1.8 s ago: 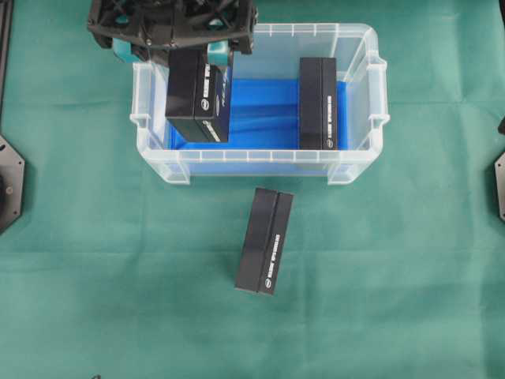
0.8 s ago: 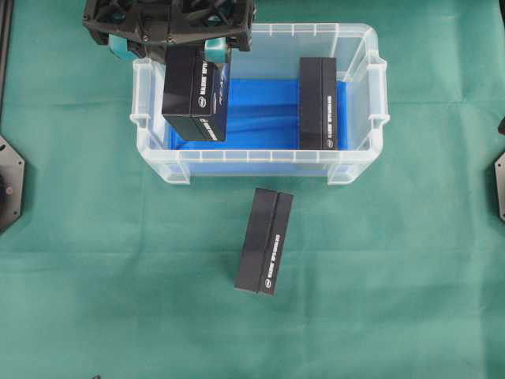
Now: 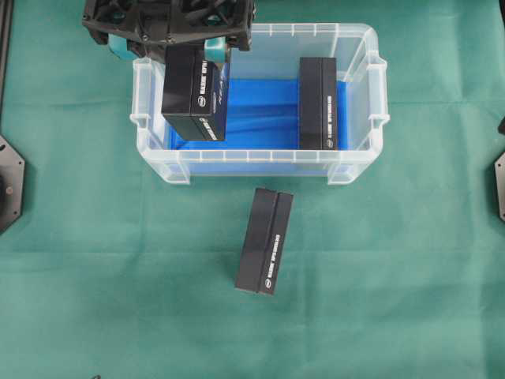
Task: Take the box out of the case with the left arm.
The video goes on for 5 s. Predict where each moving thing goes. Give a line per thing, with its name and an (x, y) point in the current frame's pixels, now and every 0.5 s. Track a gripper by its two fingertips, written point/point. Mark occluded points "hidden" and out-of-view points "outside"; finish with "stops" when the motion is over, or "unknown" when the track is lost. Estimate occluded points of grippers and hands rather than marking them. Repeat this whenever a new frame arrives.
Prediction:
black camera box: (196, 81) (190, 123) (175, 194) (167, 229) (170, 234) (172, 240) (174, 242) (177, 244) stops
robot's left gripper: (175, 49)/(217, 51) (175, 91)/(218, 93) (149, 182)/(194, 184) (142, 219)/(187, 219) (140, 221)/(182, 222) (151, 235)/(187, 236) (160, 242)/(194, 243) (149, 245)/(202, 248) (142, 237)/(200, 239) (129, 224)/(191, 223) (96, 216)/(160, 216)

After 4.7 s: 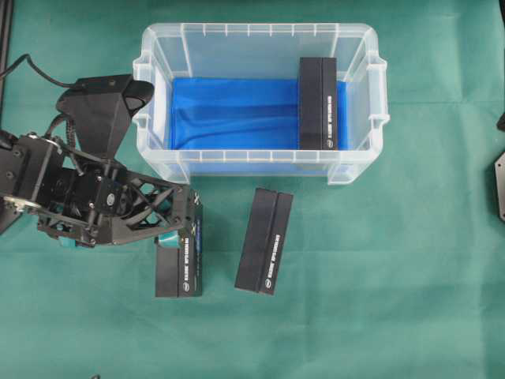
robot's left gripper: (126, 223)/(188, 222) (66, 212)/(129, 212) (38, 203)/(101, 206) (34, 127)/(97, 128) (27, 84)/(90, 83) (29, 84)/(92, 82) (79, 87)/(143, 85) (181, 80)/(246, 82) (248, 74)/(313, 78) (285, 90)/(347, 96) (293, 84)/(354, 88)

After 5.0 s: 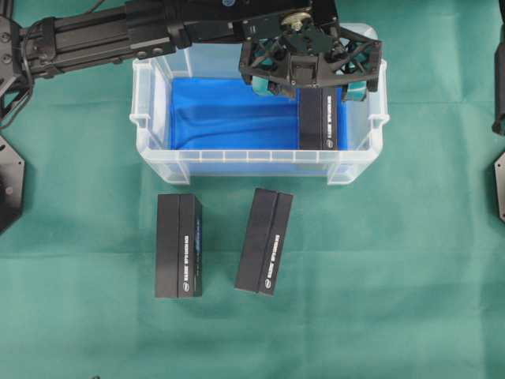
robot's left gripper: (293, 84)/(353, 88) (294, 84)/(355, 88) (295, 84)/(355, 88) (291, 86)/(351, 90) (293, 90)/(350, 93) (296, 90)/(351, 91) (296, 97)/(349, 99) (293, 101)/(344, 103) (304, 102)/(338, 103) (304, 102)/(338, 103) (300, 86)/(338, 87)

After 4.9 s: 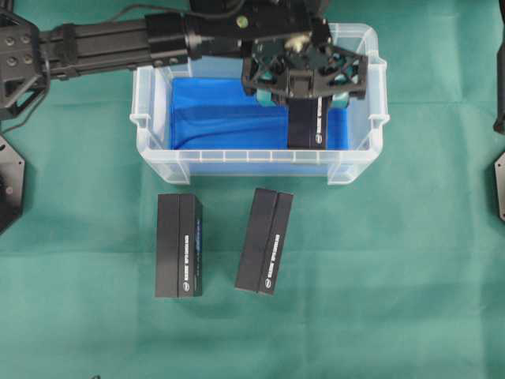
black camera box: (309, 101) (316, 93) (323, 85) (329, 79) (328, 79) (332, 97) (336, 171) (332, 234) (323, 250) (312, 250) (309, 250)
robot's left gripper: (298, 94)/(334, 95) (310, 61)/(351, 61) (316, 47)/(360, 46) (315, 47)/(359, 46) (314, 47)/(359, 46) (314, 56)/(358, 55) (322, 146)/(369, 147) (315, 233)/(363, 236) (310, 236)/(352, 239) (301, 238)/(338, 241) (299, 238)/(335, 241)

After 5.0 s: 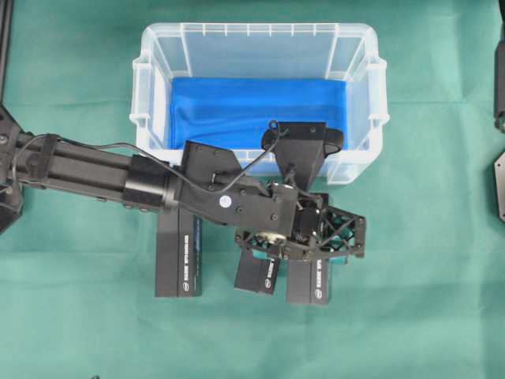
robot's left gripper: (299, 238)/(335, 240) (301, 241)/(336, 244) (290, 241)/(343, 246) (289, 241)/(342, 245) (304, 229)/(366, 235) (304, 224)/(368, 231) (237, 218)/(298, 229) (119, 222)/(180, 223) (26, 221)/(83, 225) (8, 192)/(65, 192) (7, 123)/(62, 121)

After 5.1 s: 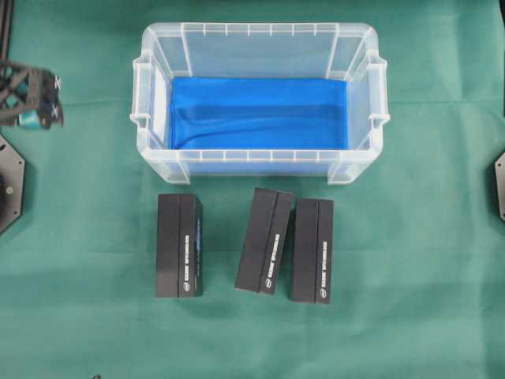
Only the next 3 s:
robot's left gripper: (6, 112)/(61, 110) (2, 87)/(57, 84) (9, 87)/(63, 82) (19, 82)/(71, 77) stops

